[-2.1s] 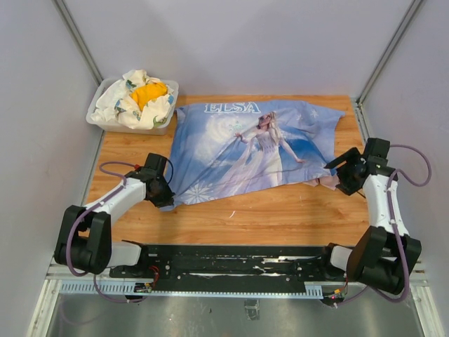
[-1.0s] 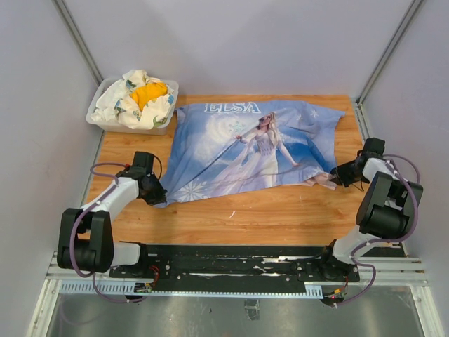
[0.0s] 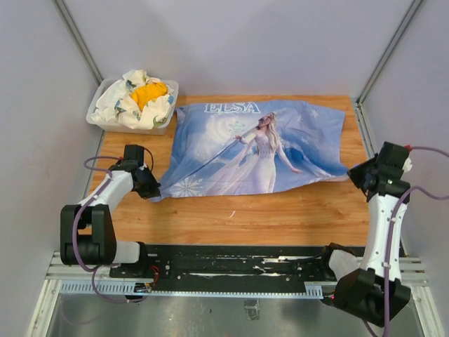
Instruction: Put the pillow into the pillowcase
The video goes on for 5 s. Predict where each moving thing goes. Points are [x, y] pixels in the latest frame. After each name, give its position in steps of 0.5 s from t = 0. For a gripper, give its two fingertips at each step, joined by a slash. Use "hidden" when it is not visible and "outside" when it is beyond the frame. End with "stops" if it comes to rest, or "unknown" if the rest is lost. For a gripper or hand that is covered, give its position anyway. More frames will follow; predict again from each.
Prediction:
blue Elsa pillowcase: [252, 147] [256, 151] [257, 152] [257, 152] [258, 152] [258, 152] [259, 156] [258, 163] stops
robot's left gripper: [158, 195]/[159, 194] [154, 192]/[156, 191] [156, 184]/[160, 182] [196, 178]/[200, 177] [209, 178]/[213, 178] [209, 184]/[211, 184] [206, 189]/[206, 189] [194, 200]/[195, 200] [199, 183]/[201, 183] stops
robot's right gripper: [350, 173]/[351, 173] [348, 189]/[357, 203] [320, 166]/[331, 175] [277, 170]/[288, 171] [266, 182]/[278, 181] [266, 186]/[268, 186] [268, 195]/[269, 195] [272, 204]/[280, 202] [260, 173]/[267, 171] [267, 178]/[268, 178] [267, 188]/[267, 188]

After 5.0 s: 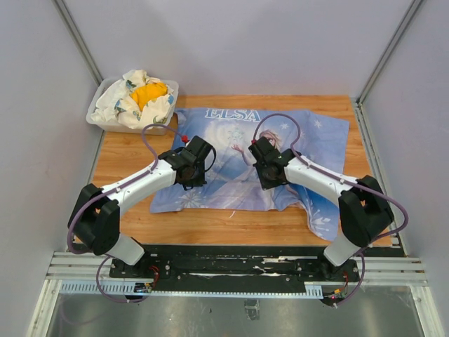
blue Elsa pillowcase: [258, 163] [258, 167] [257, 170] [257, 173] [258, 173] [259, 173] [259, 170] [259, 165] stops
robot's left gripper: [198, 184]/[200, 184] [199, 184]/[201, 184] [200, 185]/[202, 185] [225, 193]/[227, 193] [229, 202]/[231, 202] [230, 202]/[231, 203] [227, 195]/[229, 196] [222, 191]/[224, 192] [220, 190]/[222, 190] stops
robot's right gripper: [267, 187]/[267, 187] [265, 204]/[273, 201] [291, 194]/[300, 193] [309, 198]/[317, 200] [321, 182]/[329, 187] [317, 178]/[323, 182] [314, 160]/[321, 163] [313, 137]/[321, 141] [321, 147]/[331, 152] [301, 153]/[312, 158] [310, 163]/[310, 163]

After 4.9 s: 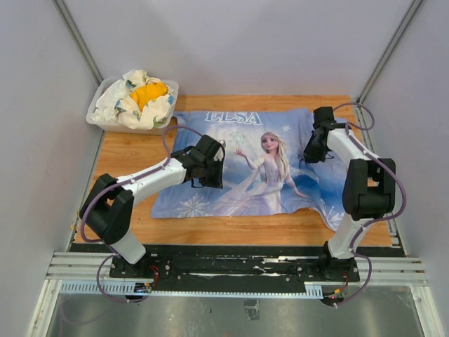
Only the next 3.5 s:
robot's left gripper: [220, 186]/[222, 187] [219, 188]/[221, 188] [220, 187]/[222, 187] [220, 186]/[222, 186] [219, 186]/[221, 187] [205, 162]/[216, 161] [184, 153]/[208, 149] [178, 147]/[202, 143]
robot's right gripper: [308, 162]/[308, 162] [324, 170]/[326, 171] [316, 173]/[321, 175] [300, 209]/[304, 210] [296, 219]/[300, 219] [293, 186]/[309, 189] [288, 176]/[315, 179] [291, 169]/[317, 172]

